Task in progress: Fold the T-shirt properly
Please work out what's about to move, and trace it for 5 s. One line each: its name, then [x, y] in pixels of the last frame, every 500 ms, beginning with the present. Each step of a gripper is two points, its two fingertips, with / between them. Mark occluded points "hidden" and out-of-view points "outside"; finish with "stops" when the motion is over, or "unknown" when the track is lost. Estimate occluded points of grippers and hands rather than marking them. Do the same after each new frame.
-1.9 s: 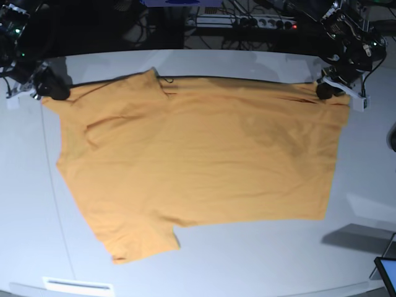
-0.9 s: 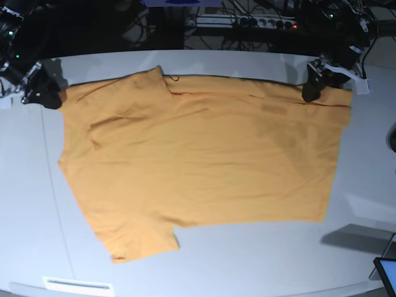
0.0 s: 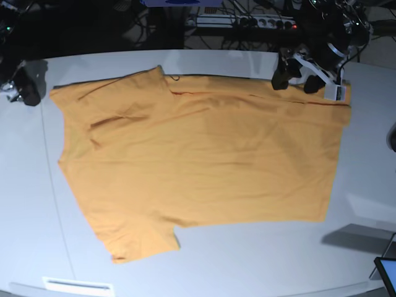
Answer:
robot's left gripper: [302, 91]/[274, 86] [326, 131]/[306, 127] [326, 126]/[325, 125] [329, 139]/[328, 139] [319, 116]/[319, 116] [317, 139]/[317, 139] [327, 158]/[327, 158] [327, 174]/[327, 174] [324, 190]/[324, 190] [328, 210]/[328, 210] [322, 193]/[321, 193]
robot's right gripper: [37, 103]/[33, 95] [50, 129]/[40, 125] [62, 130]/[61, 130] [80, 149]/[79, 149] [65, 120]/[65, 120] [78, 156]/[78, 156] [76, 168]/[76, 168] [86, 188]/[86, 188] [83, 209]/[82, 209] [84, 214]/[80, 215] [92, 219]/[77, 218]

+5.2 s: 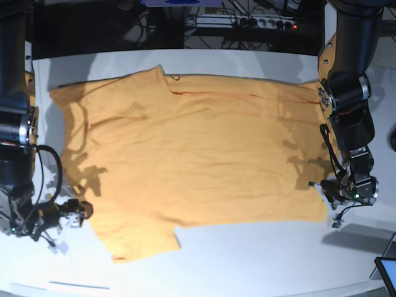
robot's left gripper: [323, 193]/[323, 193] [326, 188]/[326, 188] [330, 184]/[329, 184] [330, 183]/[330, 183] [329, 183]/[329, 183] [330, 184]/[330, 183] [329, 184]/[329, 184] [330, 184]/[330, 184] [364, 181]/[337, 188] [368, 207]/[345, 219] [343, 194]/[321, 206]
robot's right gripper: [92, 214]/[77, 213] [96, 208]/[82, 206] [95, 215]/[79, 213] [94, 220]/[79, 217] [86, 209]/[70, 204] [99, 209]/[84, 205] [104, 206]/[89, 204] [97, 202]/[96, 202] stops

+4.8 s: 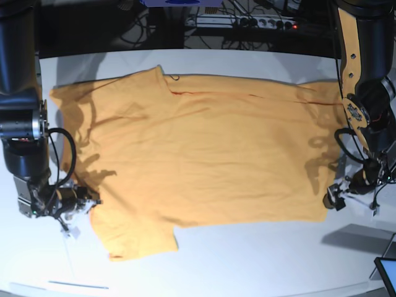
orange T-shirt: [194, 157] [194, 156] [194, 155] [194, 155] [194, 155] [194, 154] [197, 149] [197, 149] [196, 151] [195, 146] [193, 140]
robot's left gripper: [348, 196]/[325, 208] [339, 189]/[317, 202] [331, 191]/[310, 204] [316, 198]/[295, 209] [306, 195]/[297, 198] [308, 193]/[307, 194] [329, 194]/[328, 194] [328, 196]/[327, 196] [334, 199]/[333, 199] [328, 183]/[327, 183] [330, 174]/[329, 174]
robot's right gripper: [97, 199]/[96, 199] [96, 199]/[95, 199] [91, 196]/[90, 196] [91, 195]/[90, 195] [92, 196]/[91, 196] [92, 195]/[91, 195] [93, 196]/[92, 196] [84, 199]/[83, 199] [81, 206]/[81, 207] [71, 196]/[70, 197] [69, 189]/[68, 190]

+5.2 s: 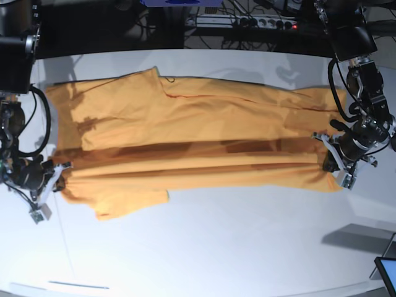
orange T-shirt: [192, 138] [191, 132] [189, 127] [186, 121] [186, 118] [187, 117] [191, 117] [198, 116] stops
robot's left gripper: [326, 166]/[325, 166] [325, 156]/[324, 155] [322, 143]/[321, 143] [318, 117]/[317, 117] [308, 108]/[307, 107] [326, 109]/[319, 106] [349, 118]/[318, 106] [364, 133]/[333, 125] [378, 158]/[346, 154] [363, 147]/[331, 141] [378, 155]/[347, 149]
robot's right gripper: [60, 187]/[59, 187] [63, 166]/[62, 166] [60, 154]/[59, 155] [65, 143]/[64, 143] [72, 132]/[71, 132] [76, 132]/[68, 133] [81, 135]/[59, 138] [61, 147]/[39, 147] [59, 157]/[36, 157] [59, 160]/[36, 160] [59, 161]/[36, 161]

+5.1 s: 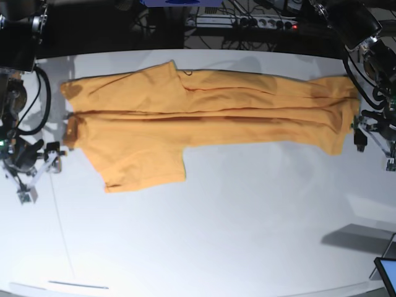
robot's left gripper: [386, 150]/[357, 145] [382, 132]/[354, 125] [388, 132]/[359, 124] [395, 97]/[372, 98] [373, 97]/[354, 100] [358, 112]/[341, 117] [345, 117]/[328, 120] [332, 122]/[316, 124] [320, 118]/[319, 119] stops
robot's right gripper: [58, 170]/[34, 171] [66, 165]/[42, 168] [70, 164]/[45, 167] [70, 164]/[46, 167] [70, 157]/[46, 160] [70, 157]/[46, 160] [70, 160]/[46, 163] [70, 162]/[46, 165] [89, 147]/[65, 151] [107, 138]/[106, 138] [119, 112]/[118, 112]

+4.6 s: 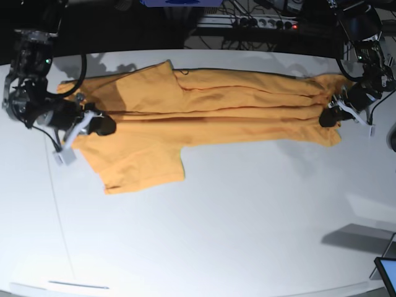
orange T-shirt: [196, 116] [196, 116] [197, 116] [198, 116] [200, 117] [202, 118] [202, 118] [205, 121] [203, 125] [189, 130] [196, 130]
robot's left gripper: [322, 119]/[320, 119] [322, 118]/[320, 118] [325, 116]/[323, 116] [326, 116]/[325, 117] [329, 122]/[327, 122] [330, 124]/[328, 124] [330, 126]/[329, 126] [337, 132]/[334, 132] [321, 146]/[318, 146] [264, 167]/[262, 167] [288, 167]/[285, 167]
robot's right gripper: [111, 130]/[110, 130] [121, 119]/[121, 119] [125, 124]/[125, 124] [120, 124]/[120, 124] [114, 130]/[114, 129] [121, 121]/[121, 121] [121, 114]/[121, 114] [125, 116]/[125, 116] [128, 117]/[128, 117] stops

